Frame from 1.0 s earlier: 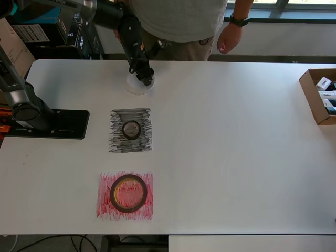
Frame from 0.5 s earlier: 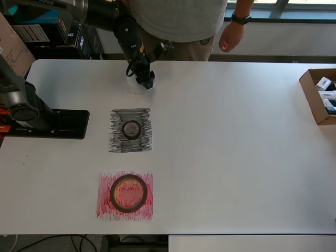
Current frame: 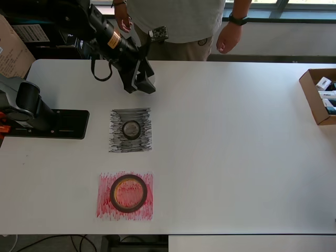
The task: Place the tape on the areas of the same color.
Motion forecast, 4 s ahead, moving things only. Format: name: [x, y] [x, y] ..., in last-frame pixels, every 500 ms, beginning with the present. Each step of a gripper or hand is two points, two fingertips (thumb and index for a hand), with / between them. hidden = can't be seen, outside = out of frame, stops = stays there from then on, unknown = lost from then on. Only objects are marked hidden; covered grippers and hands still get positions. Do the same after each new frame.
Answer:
hand on the left: [131, 24]/[128, 32] [128, 24]/[124, 32] [125, 25]/[120, 31] [130, 30]/[126, 40] [136, 38]/[131, 50] [142, 38]/[134, 50] [143, 34]/[136, 46] [139, 37]/[134, 49] [139, 39]/[134, 49]
hand on the right: [217, 49]/[222, 52] [208, 47]/[213, 50] [199, 44]/[203, 48] [214, 44]/[219, 48] [233, 55]/[237, 58] [242, 62]/[248, 64] [238, 62]/[243, 65] [234, 62]/[240, 65] [234, 62]/[239, 65]
robot's right gripper: [150, 77]/[152, 86] [126, 79]/[124, 90] [92, 43]/[91, 46] [71, 51]/[71, 51] [65, 54]/[64, 54] [67, 54]/[67, 54] [83, 69]/[83, 69] [87, 73]/[87, 73] [92, 85]/[92, 85]

